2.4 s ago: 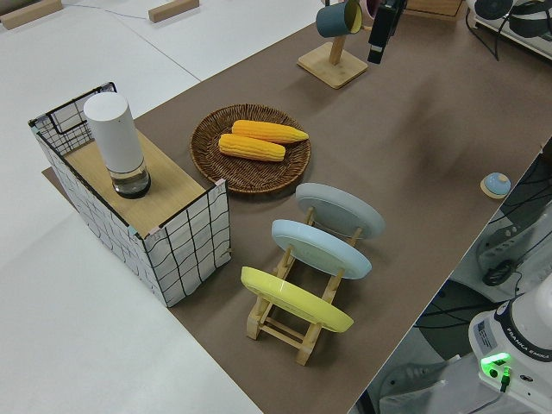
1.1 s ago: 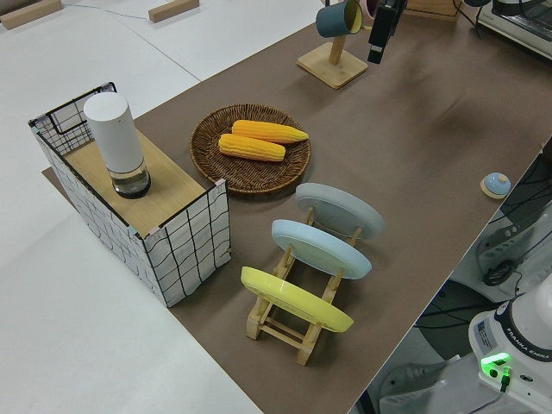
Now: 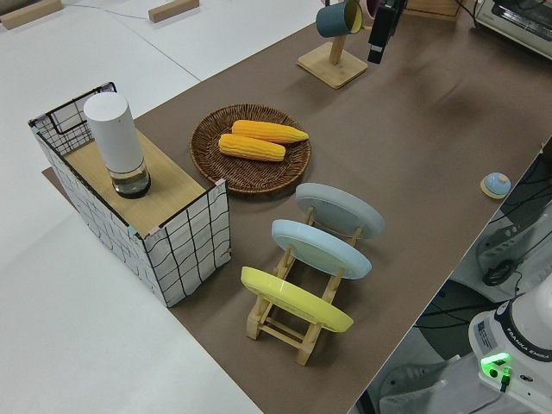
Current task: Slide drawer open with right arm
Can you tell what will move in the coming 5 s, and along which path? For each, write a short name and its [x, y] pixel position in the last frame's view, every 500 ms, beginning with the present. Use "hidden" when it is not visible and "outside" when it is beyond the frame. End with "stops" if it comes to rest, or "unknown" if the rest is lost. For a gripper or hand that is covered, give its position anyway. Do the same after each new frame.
wooden drawer: [433, 6] [433, 6] [433, 6] [434, 6] [436, 6] [446, 6] [450, 6] stops

